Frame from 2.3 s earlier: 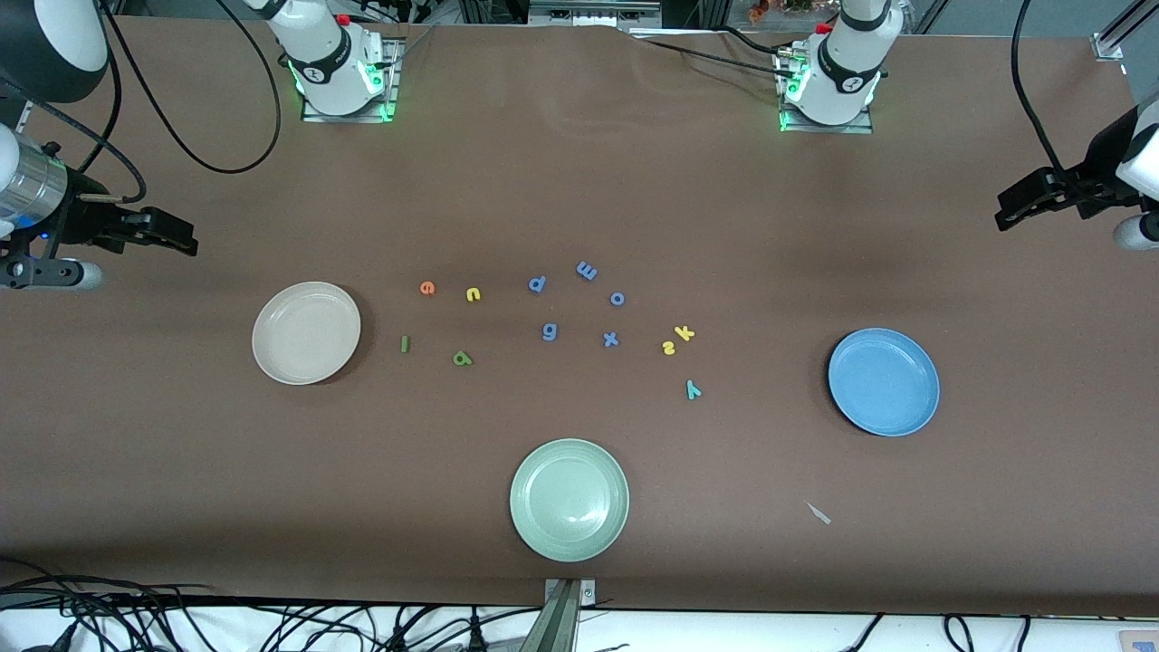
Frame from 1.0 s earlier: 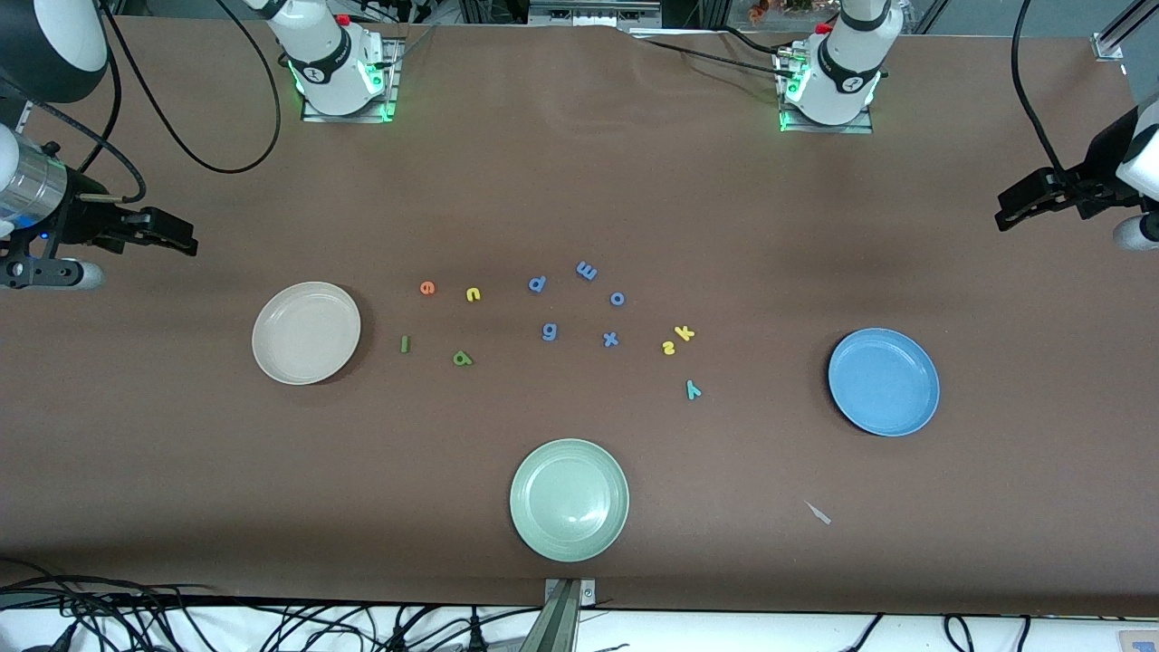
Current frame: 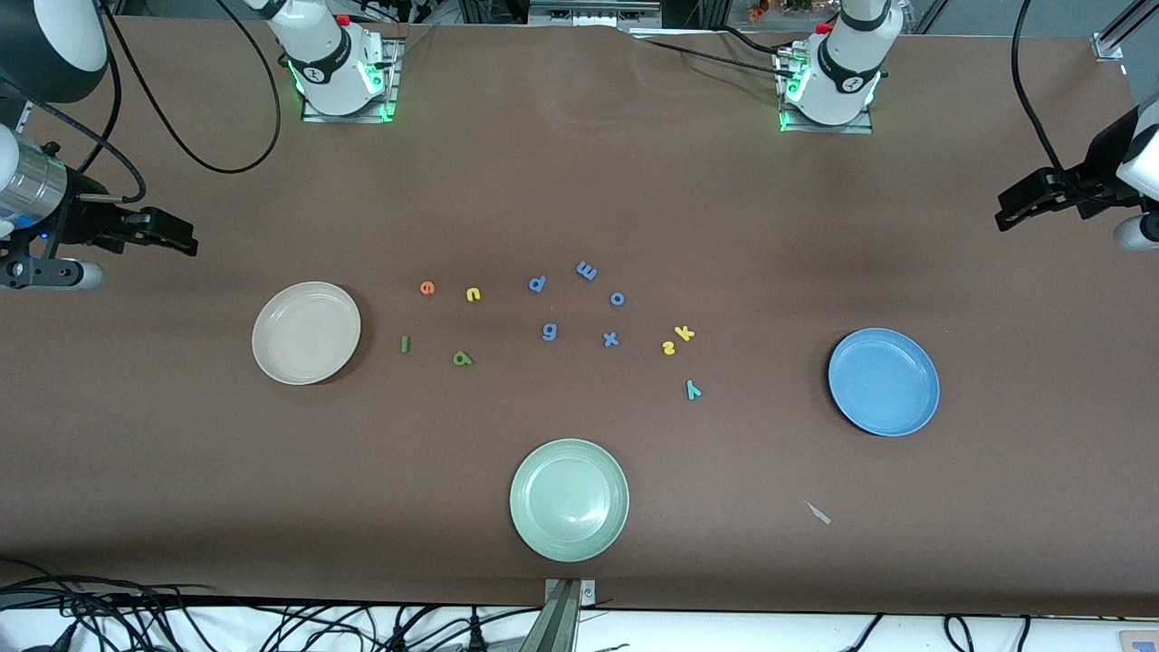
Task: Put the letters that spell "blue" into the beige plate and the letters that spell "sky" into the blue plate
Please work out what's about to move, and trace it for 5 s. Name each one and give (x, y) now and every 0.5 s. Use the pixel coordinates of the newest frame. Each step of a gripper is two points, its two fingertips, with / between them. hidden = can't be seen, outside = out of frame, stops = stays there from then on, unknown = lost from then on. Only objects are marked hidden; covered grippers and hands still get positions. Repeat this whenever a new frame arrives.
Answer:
robot's right gripper: (127, 247)/(193, 249) (127, 247)/(192, 249) (127, 247)/(192, 249) (126, 247)/(192, 249) (126, 247)/(192, 249) (126, 247)/(192, 249) (126, 247)/(192, 249) (126, 247)/(192, 249) (137, 252)/(202, 254) (209, 280)/(270, 277) (330, 312)/(385, 319)

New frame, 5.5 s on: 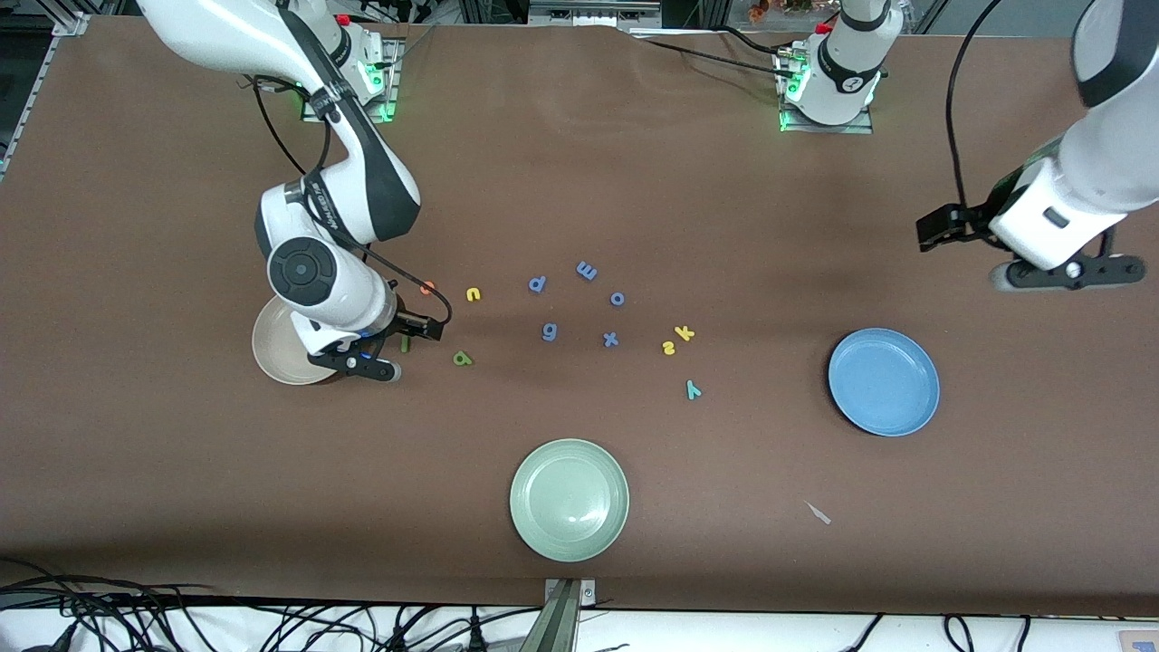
robot's left gripper: (921, 242)/(993, 239) (867, 289)/(929, 289) (786, 307)/(844, 307) (735, 336)/(789, 339) (704, 337)/(753, 343) (673, 326)/(719, 335) (668, 318)/(712, 329) (673, 321)/(707, 330) (677, 325)/(697, 330) (684, 328)/(691, 330) (689, 332)/(691, 332)
robot's right gripper: (380, 322)/(429, 334) (384, 324)/(429, 336) (376, 330)/(420, 341) (382, 330)/(419, 340) (396, 334)/(409, 337) (400, 335)/(408, 338) (393, 337)/(398, 338) (340, 335)/(345, 336) (298, 335)/(316, 335) (313, 324)/(361, 329) (352, 305)/(398, 314)

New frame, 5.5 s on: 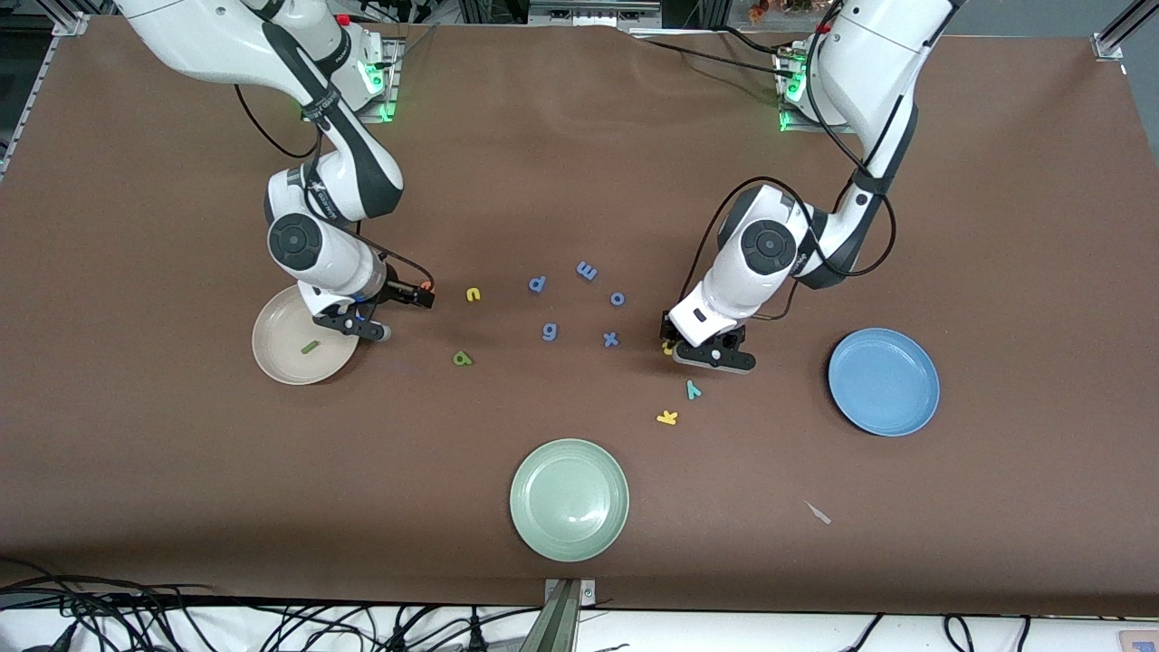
yellow letter s: (668, 348) hidden hidden hidden hidden hidden (879, 353) (858, 353) stops
robot's left gripper: (668, 341)/(700, 347) (654, 331)/(688, 338) (651, 337)/(683, 344) (658, 341)/(675, 345) (661, 342)/(672, 345) (748, 364)/(760, 367) (874, 344)/(887, 349) (851, 339)/(886, 356) (717, 340)/(752, 353) (691, 385)/(726, 396) (668, 381)/(702, 392)
robot's right gripper: (383, 292)/(426, 302) (401, 281)/(444, 292) (404, 281)/(444, 291) (414, 283)/(438, 289) (417, 284)/(436, 289) (420, 285)/(434, 288) (420, 285)/(433, 288) (405, 294)/(419, 297) (342, 312)/(357, 313) (315, 327)/(332, 328) (326, 328)/(373, 331)

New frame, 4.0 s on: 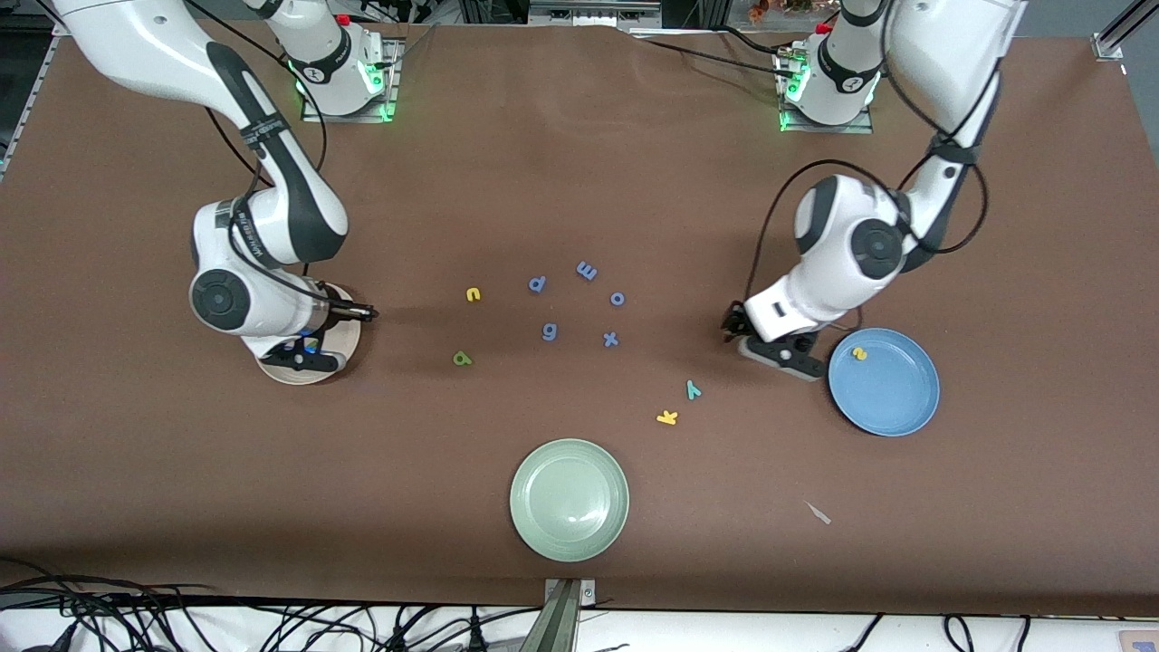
robot's left gripper: (724, 337)/(759, 351) (692, 383)/(727, 395) (668, 381)/(702, 392) (671, 383)/(705, 393) (677, 384)/(701, 392) (684, 388)/(696, 391) (748, 389)/(760, 393) (859, 360)/(871, 366) (837, 353)/(867, 370) (709, 366)/(741, 381) (676, 406)/(708, 420)
robot's right gripper: (346, 311)/(361, 312) (316, 326)/(332, 327) (321, 329)/(367, 332) (390, 319)/(438, 318) (442, 300)/(488, 297) (447, 291)/(486, 287) (454, 290)/(489, 287) (467, 291)/(481, 289) (457, 299)/(470, 298) (373, 318)/(386, 317) (297, 330)/(314, 328)

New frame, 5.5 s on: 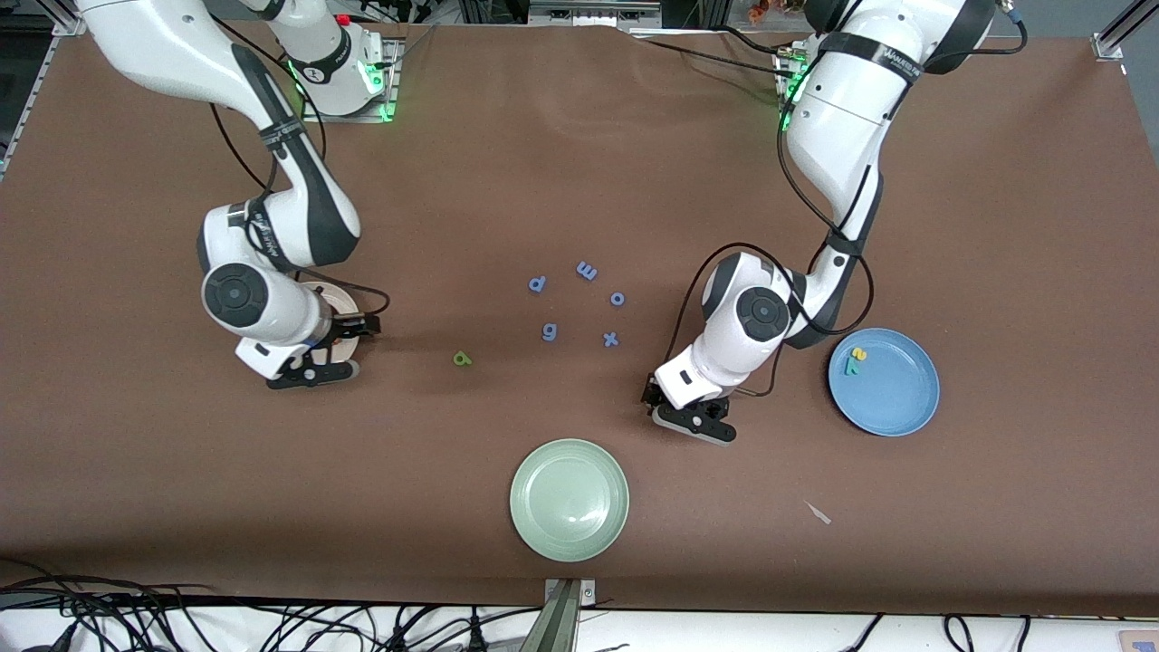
green letter b: (462, 359) hidden hidden hidden hidden hidden hidden hidden (302, 344) (295, 357) (293, 360)
robot's left gripper: (650, 409)/(682, 421) (646, 407)/(680, 418) (647, 407)/(680, 418) (657, 414)/(670, 419) (676, 423)/(689, 427) (790, 399)/(802, 404) (832, 372)/(851, 383) (721, 364)/(755, 380) (708, 382)/(741, 397) stops
robot's right gripper: (316, 339)/(366, 332) (381, 344)/(430, 330) (427, 356)/(472, 339) (435, 366)/(477, 345) (451, 360)/(478, 346) (461, 357)/(473, 351) (446, 365)/(458, 359) (365, 351)/(379, 345) (294, 334)/(310, 330) (275, 345)/(322, 334) (244, 328)/(300, 317)

